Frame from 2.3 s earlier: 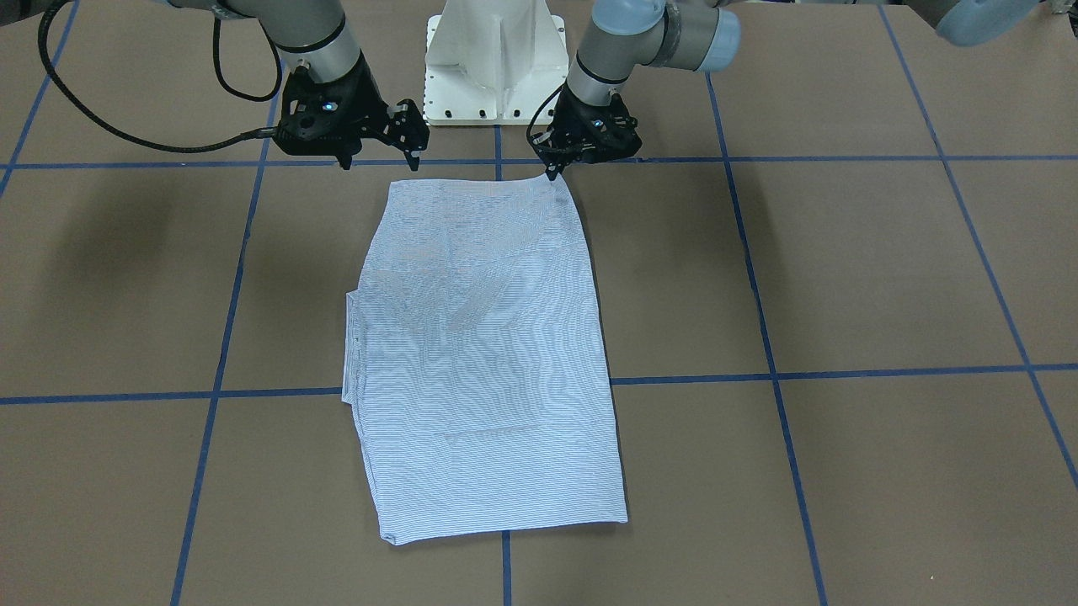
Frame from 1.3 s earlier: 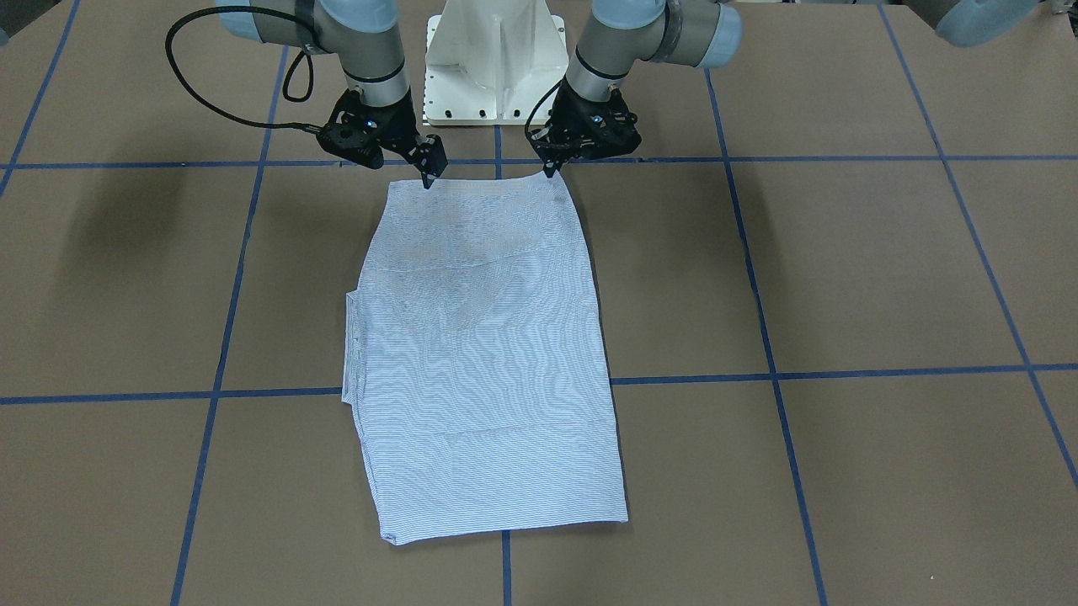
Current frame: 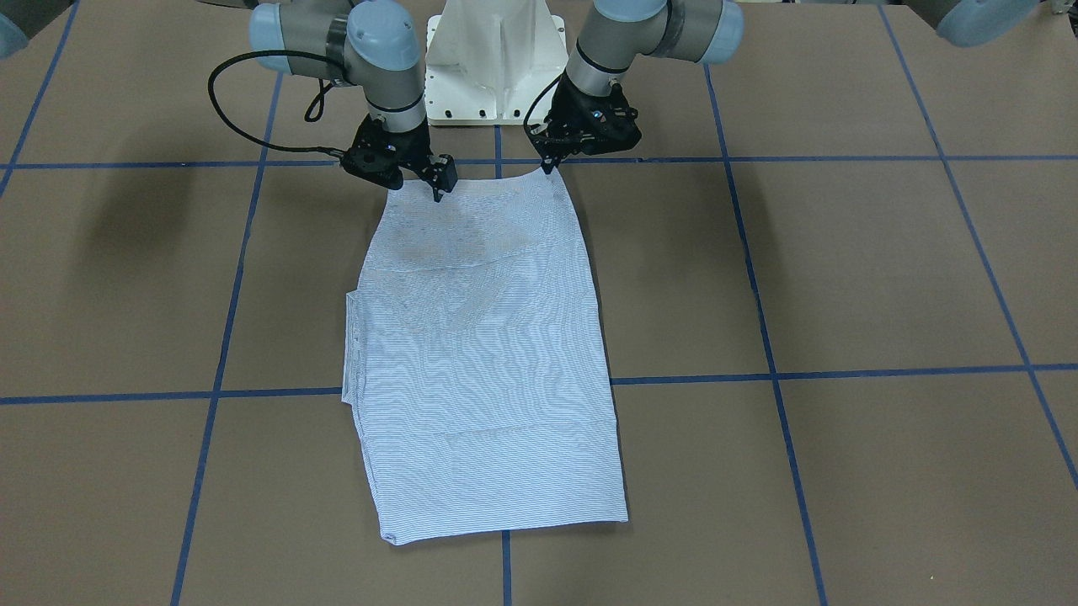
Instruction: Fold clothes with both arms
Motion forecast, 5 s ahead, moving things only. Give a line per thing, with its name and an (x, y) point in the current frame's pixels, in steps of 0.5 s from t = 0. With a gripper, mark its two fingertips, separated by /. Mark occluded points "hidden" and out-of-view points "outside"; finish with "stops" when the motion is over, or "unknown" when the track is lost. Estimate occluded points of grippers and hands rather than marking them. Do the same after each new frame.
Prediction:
light blue striped garment: (483, 359) (483, 357) (483, 356) (483, 355) (483, 353) (483, 351) (483, 332) (481, 300) (481, 266) (486, 227) (490, 224)
robot's left gripper: (547, 171)/(546, 171) (547, 170)/(546, 171) (547, 169)/(546, 169) (548, 169)/(547, 169) (548, 170)/(547, 170) (548, 169)/(547, 169) (547, 151)/(546, 151) (549, 114)/(548, 114) (548, 47)/(547, 47) (555, 26)/(554, 26) (565, 57)/(564, 57)
robot's right gripper: (436, 199)/(389, 181) (435, 199)/(388, 182) (433, 199)/(394, 184) (427, 198)/(403, 190) (420, 198)/(410, 194) (416, 193)/(414, 192) (423, 166)/(421, 165) (416, 122)/(413, 121) (424, 65)/(422, 64) (415, 62)/(413, 62) (414, 106)/(411, 105)

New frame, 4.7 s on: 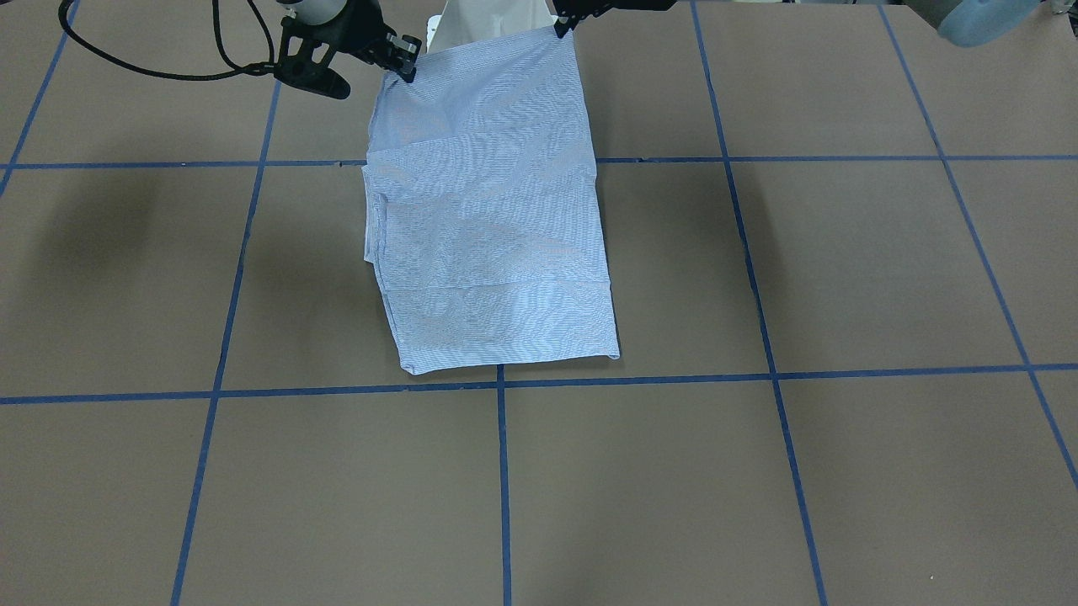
light blue striped garment: (488, 210) (491, 233) (494, 253) (496, 267) (496, 278) (495, 287) (495, 294) stops
robot's left gripper: (560, 35)/(559, 35) (568, 77)/(567, 77) (579, 136)/(578, 136) (589, 202)/(588, 202) (587, 249)/(586, 250) (590, 269)/(589, 269) (591, 276)/(587, 277) (613, 277)/(572, 285) (675, 286)/(620, 298) (787, 288)/(724, 290) (960, 271)/(889, 263)
robot's right gripper: (411, 77)/(409, 77) (417, 129)/(414, 128) (418, 179)/(415, 179) (429, 223)/(426, 222) (431, 273)/(428, 272) (435, 316)/(433, 315) (440, 322)/(433, 320) (468, 324)/(419, 309) (460, 326)/(401, 315) (315, 355)/(247, 355) (108, 324)/(23, 337)

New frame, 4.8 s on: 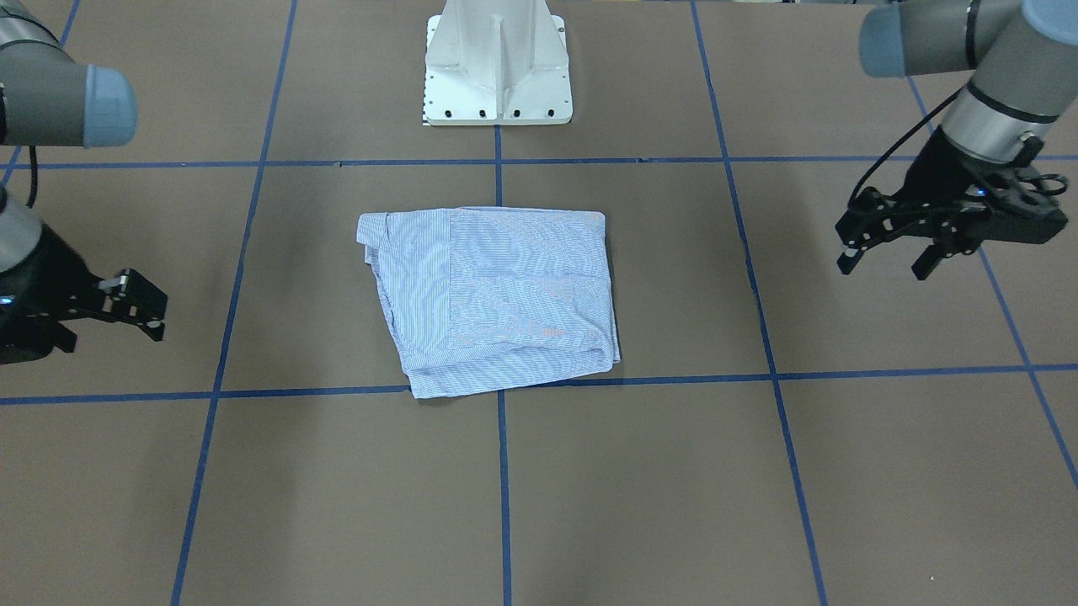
robot's left gripper: (907, 277)/(838, 272) outside/(1022, 236) outside outside outside outside/(1070, 178) outside outside stops
robot's right gripper: (169, 337)/(88, 347) outside outside outside outside outside outside outside outside outside outside

